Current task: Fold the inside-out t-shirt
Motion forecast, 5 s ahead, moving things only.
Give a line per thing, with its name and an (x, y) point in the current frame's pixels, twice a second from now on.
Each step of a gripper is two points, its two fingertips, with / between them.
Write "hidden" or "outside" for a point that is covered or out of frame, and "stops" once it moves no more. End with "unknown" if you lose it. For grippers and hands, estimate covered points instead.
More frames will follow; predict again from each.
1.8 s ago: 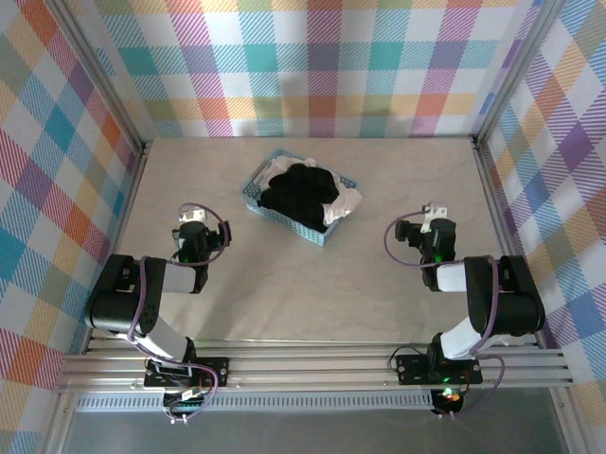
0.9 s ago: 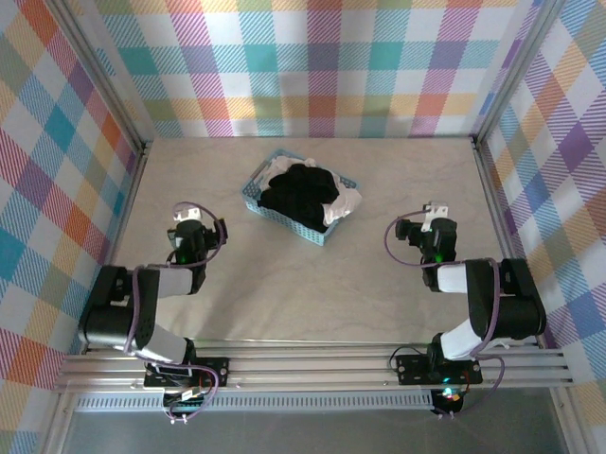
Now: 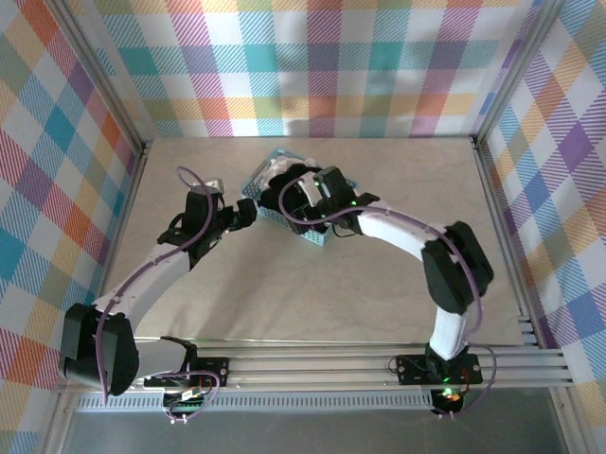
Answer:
black t-shirt: (297, 195) (292, 175) (324, 155) (393, 165) (419, 197) stops
light blue plastic basket: (300, 196) (297, 192) (294, 190) (294, 190) (271, 194) (227, 204) (207, 207) (184, 197) (159, 180) (153, 172) (152, 173)
white garment: (313, 185) (309, 184) (306, 182) (306, 182) (282, 191) (235, 207) (212, 206) (191, 196) (168, 181) (159, 175) (158, 176)
robot's left gripper: (216, 213)/(248, 206) (211, 222)/(243, 214) (216, 223)/(245, 212) (249, 214)/(276, 203) (253, 209)/(271, 203) (204, 193)/(229, 186) (236, 211)/(253, 216) (208, 183)/(216, 186) (200, 171)/(202, 172) (180, 157)/(187, 159) (191, 150)/(213, 148)
robot's right gripper: (294, 218)/(319, 202) (290, 187)/(290, 187) (341, 86)/(341, 86) (410, 113)/(416, 112) (370, 166)/(399, 160) (359, 178)/(386, 174) (350, 186)/(374, 183) (349, 187)/(375, 183) (352, 189)/(378, 185) (366, 182)/(395, 179) (398, 187)/(419, 187)

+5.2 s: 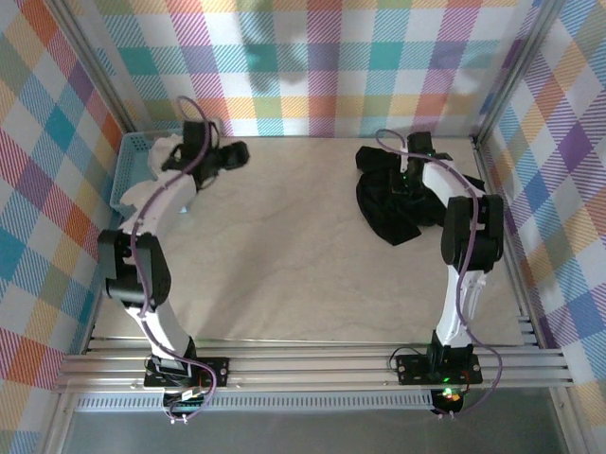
black t-shirt: (413, 195) (372, 214) (352, 213) (333, 213) (313, 251) (307, 236) (298, 208) (300, 212) (307, 225) (309, 222) (310, 220)
robot's left gripper: (223, 157)/(244, 152) (320, 235)/(338, 236) (310, 200)/(311, 200) (261, 168)/(261, 168) (249, 202)/(249, 202) (245, 199)/(245, 199) (207, 169)/(208, 169) (202, 154)/(203, 154) (237, 201)/(265, 200) (326, 255)/(344, 270) (343, 260)/(352, 269)
robot's right gripper: (396, 188)/(397, 189) (380, 179)/(381, 179) (385, 163)/(385, 163) (374, 134)/(377, 132) (346, 229)/(368, 228) (361, 275)/(363, 275) (387, 147)/(387, 147) (372, 159)/(372, 159) (338, 183)/(338, 183) (357, 167)/(358, 167) (365, 166)/(365, 167)

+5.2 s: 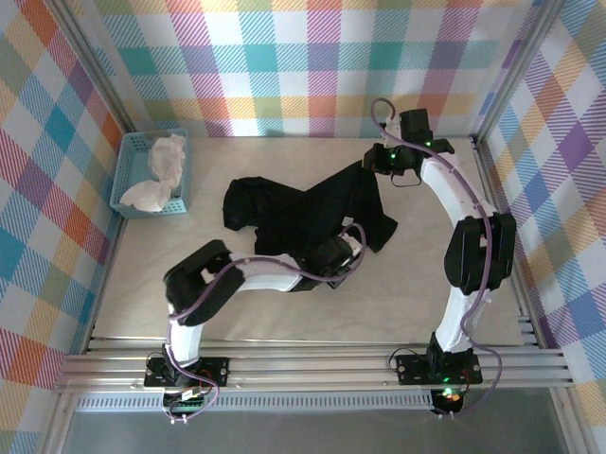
black t-shirt: (311, 219) (325, 189) (318, 188) (301, 223) (298, 257) (297, 247) (294, 221) (290, 195) (297, 197) (311, 217) (317, 228)
robot's left gripper: (340, 262)/(340, 262) (277, 177)/(278, 177) (220, 127)/(220, 127) (238, 167)/(238, 167) (246, 193)/(246, 193) (245, 193)/(245, 193) (240, 188)/(240, 188) (190, 141)/(190, 141) (122, 108)/(123, 108) (231, 83)/(233, 83) (241, 127)/(265, 129)
robot's right gripper: (366, 163)/(366, 163) (384, 117)/(384, 117) (408, 101)/(409, 101) (372, 158)/(376, 159) (333, 213)/(348, 210) (334, 228)/(344, 224) (351, 196)/(351, 196) (415, 122)/(415, 122) (503, 133)/(503, 133) (416, 77)/(416, 77) (368, 125)/(384, 122)

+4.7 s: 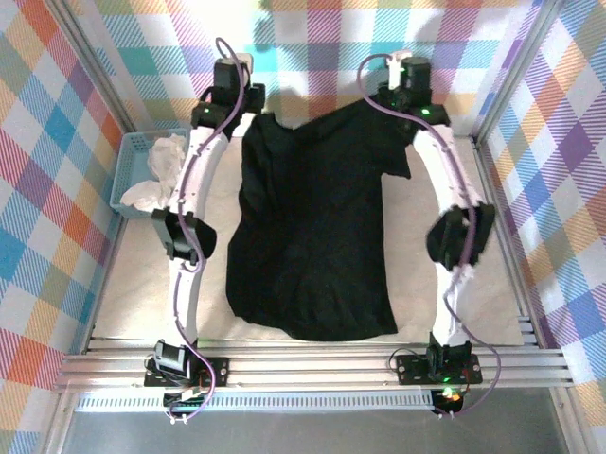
robot's left gripper: (237, 88)/(255, 89) (240, 154)/(264, 154) (241, 198)/(264, 198) (229, 190)/(229, 190) (176, 179)/(194, 172) (269, 226)/(291, 229) (283, 231)/(305, 233) (287, 197)/(308, 196) (341, 252)/(356, 267) (328, 279)/(338, 298) (330, 279)/(338, 294)
robot's right gripper: (387, 85)/(395, 84) (358, 162)/(375, 159) (337, 225)/(352, 225) (350, 232)/(364, 233) (356, 234)/(371, 236) (351, 232)/(367, 235) (346, 227)/(359, 231) (353, 194)/(364, 200) (369, 209)/(383, 215) (380, 222)/(395, 229) (379, 223)/(394, 230)

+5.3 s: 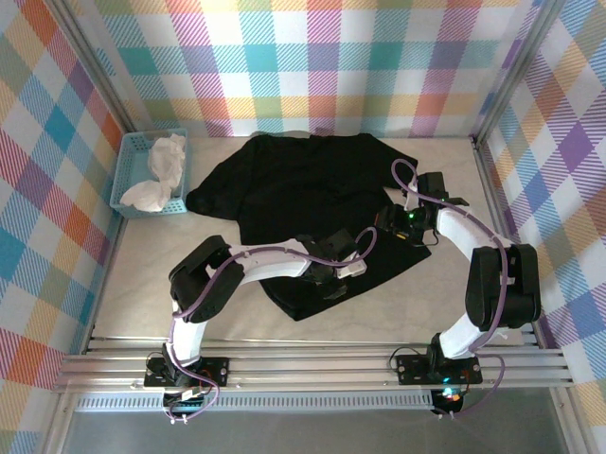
robot's left gripper: (333, 281)/(337, 290) (333, 281)/(335, 284) (333, 280)/(333, 280) (325, 245)/(325, 245) (328, 248)/(328, 248) (324, 250)/(328, 252) (331, 247)/(345, 259) (336, 241)/(336, 241) (332, 226)/(332, 226) (330, 221)/(331, 221) (333, 215)/(333, 215)
robot's right gripper: (379, 224)/(394, 231) (379, 222)/(394, 229) (379, 224)/(394, 231) (351, 259)/(365, 256) (347, 262)/(360, 258) (353, 251)/(353, 251) (346, 243)/(346, 243) (351, 254)/(366, 250) (322, 257)/(328, 252) (315, 239)/(321, 234) (312, 241)/(320, 235)

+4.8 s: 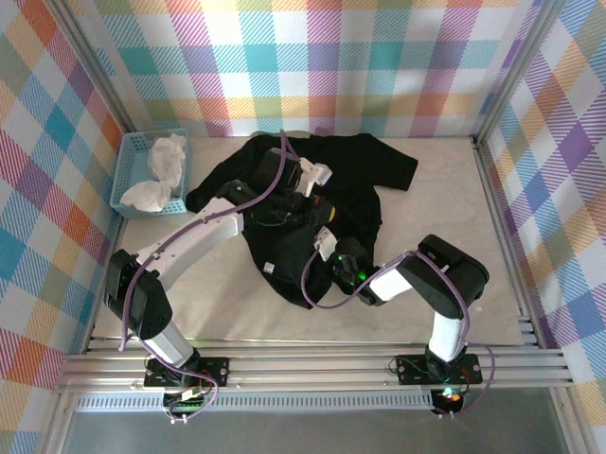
black t-shirt: (304, 207) (304, 207) (303, 205) (303, 203) (303, 203) (307, 218) (308, 228) (307, 229) (304, 226) (296, 221) (294, 225)
robot's left gripper: (333, 214)/(333, 214) (328, 222)/(329, 223) (332, 222)/(332, 222) (334, 226)/(335, 227) (341, 213)/(342, 213) (359, 196)/(359, 196) (338, 174)/(338, 174) (319, 159)/(319, 159) (350, 181)/(350, 181) (334, 178)/(334, 179) (284, 141)/(285, 141)
robot's right gripper: (309, 246)/(316, 239) (312, 231)/(319, 225) (315, 227)/(323, 222) (309, 218)/(320, 213) (305, 207)/(323, 199) (310, 222)/(330, 214) (313, 241)/(333, 230) (311, 243)/(331, 229) (301, 226)/(321, 211) (308, 225)/(330, 211) (314, 226)/(314, 226)

